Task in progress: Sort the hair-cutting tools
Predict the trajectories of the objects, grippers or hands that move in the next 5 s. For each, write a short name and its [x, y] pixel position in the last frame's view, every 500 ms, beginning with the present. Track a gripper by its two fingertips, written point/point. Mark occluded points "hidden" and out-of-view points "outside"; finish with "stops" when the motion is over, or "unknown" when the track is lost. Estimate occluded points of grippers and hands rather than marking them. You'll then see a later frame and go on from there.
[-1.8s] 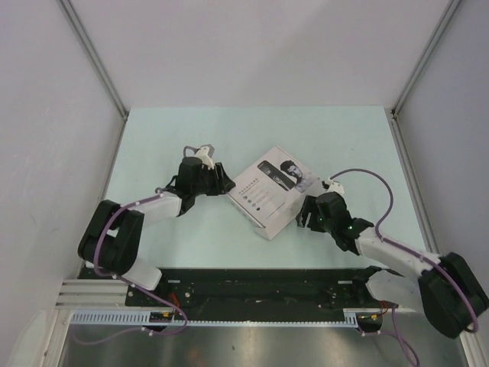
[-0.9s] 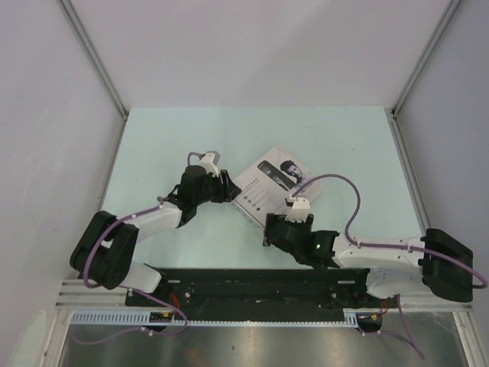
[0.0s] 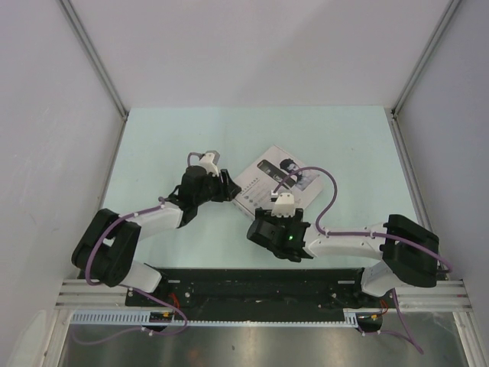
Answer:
robot's left gripper: [230, 188]/[240, 188] [231, 187]/[241, 188] [232, 187]/[242, 188] [232, 188]/[242, 188] [232, 188]/[242, 188] [232, 187]/[242, 188] [233, 187]/[243, 188] [231, 187]/[243, 188] [226, 198]/[234, 198] [231, 209]/[239, 208] [223, 198]/[234, 196]
robot's right gripper: [264, 224]/[289, 224] [268, 227]/[293, 225] [270, 227]/[293, 225] [272, 229]/[296, 225] [271, 231]/[295, 223] [272, 228]/[297, 221] [282, 224]/[306, 220] [292, 211]/[315, 212] [323, 165]/[326, 167] [315, 144]/[316, 144] [309, 164]/[310, 164]

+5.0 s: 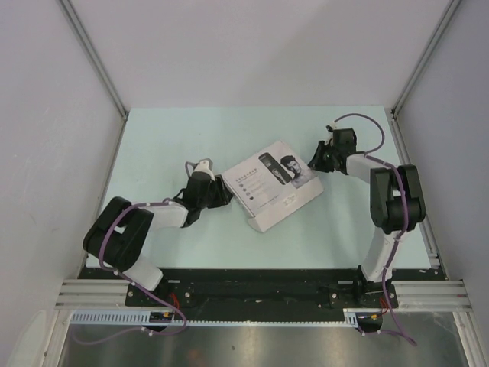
white hair clipper box: [272, 185] [266, 193] [261, 200] [261, 200] [263, 199] [267, 196] stops
robot's left gripper: [222, 196]/[232, 194] [210, 188]/[222, 186] [205, 190]/[222, 189] [210, 199]/[229, 201] [225, 199]/[239, 201] [223, 199]/[241, 203] [221, 206]/[237, 210] [224, 211]/[239, 215] [228, 213]/[238, 216] [227, 215]/[240, 220] [227, 214]/[242, 220]
robot's right gripper: [308, 167]/[309, 167] [301, 197]/[305, 198] [302, 201]/[318, 204] [295, 216]/[317, 219] [289, 200]/[307, 204] [290, 189]/[310, 192] [296, 201]/[317, 203] [293, 203]/[312, 205] [291, 203]/[309, 206] stops

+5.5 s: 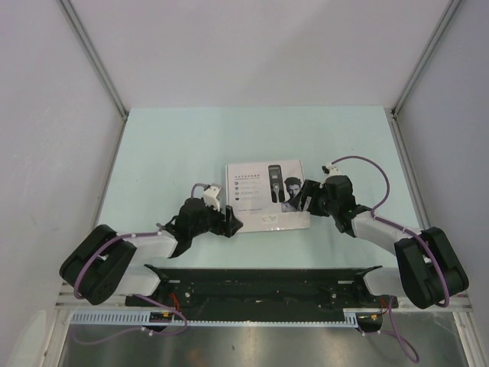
white hair clipper box: [267, 196] [265, 199] [265, 200] [270, 197] [274, 194] [275, 192] [276, 191] [276, 190] [273, 189] [271, 188] [270, 186]
robot's left gripper: [226, 217]/[242, 223] [229, 221]/[243, 228] [231, 225]/[245, 231] [231, 212]/[246, 215] [234, 208]/[248, 210] [235, 208]/[249, 210] [235, 208]/[249, 210] [236, 206]/[250, 208] [231, 204]/[244, 207] [223, 206]/[236, 209] [230, 216]/[240, 218]
robot's right gripper: [291, 202]/[308, 206] [291, 201]/[308, 205] [290, 201]/[309, 204] [290, 206]/[309, 209] [300, 218]/[321, 224] [297, 222]/[314, 227] [299, 219]/[314, 225] [302, 218]/[316, 223] [303, 214]/[315, 219] [304, 215]/[313, 219] [305, 212]/[312, 216]

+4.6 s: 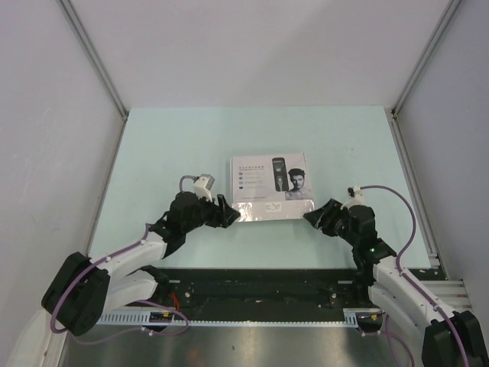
robot's left gripper: [225, 210]/[239, 213] [231, 216]/[240, 218] [231, 216]/[239, 218] [232, 217]/[238, 218] [233, 217]/[238, 218] [232, 214]/[241, 217] [230, 209]/[244, 213] [232, 206]/[246, 209] [237, 207]/[248, 210] stops

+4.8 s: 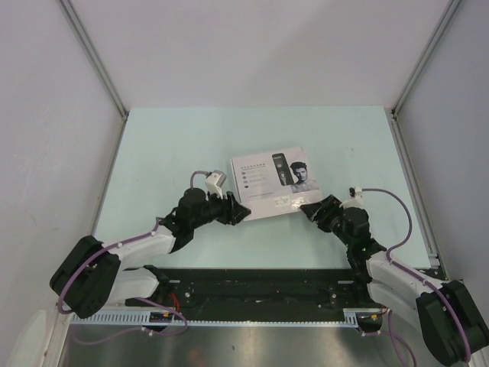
robot's left gripper: [240, 207]/[250, 210] [244, 208]/[254, 211] [247, 208]/[256, 211] [249, 210]/[258, 213] stops
robot's right gripper: [302, 205]/[311, 212] [304, 196]/[310, 203] [302, 194]/[305, 199] [303, 197]/[304, 199] [302, 198]/[304, 200] [302, 198]/[303, 200] [301, 199]/[302, 200] [299, 201]/[299, 203] [304, 199]/[304, 200] [302, 201]/[304, 204] [302, 202]/[303, 204]

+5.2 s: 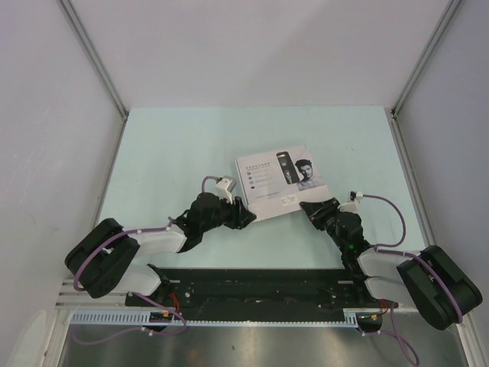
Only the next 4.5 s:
robot's left gripper: [247, 212]/[256, 215] [247, 212]/[255, 215] [245, 211]/[253, 214] [240, 208]/[253, 213] [238, 208]/[252, 213] [237, 208]/[251, 212] [234, 203]/[252, 209] [212, 195]/[232, 192] [214, 199]/[233, 196] [217, 196]/[235, 195]
robot's right gripper: [301, 202]/[303, 204] [301, 202]/[302, 204] [298, 200]/[300, 202] [294, 196]/[302, 206] [311, 206]/[325, 219] [331, 207]/[345, 220] [335, 188]/[344, 198] [319, 183]/[325, 189] [317, 191]/[324, 196] [316, 198]/[324, 202]

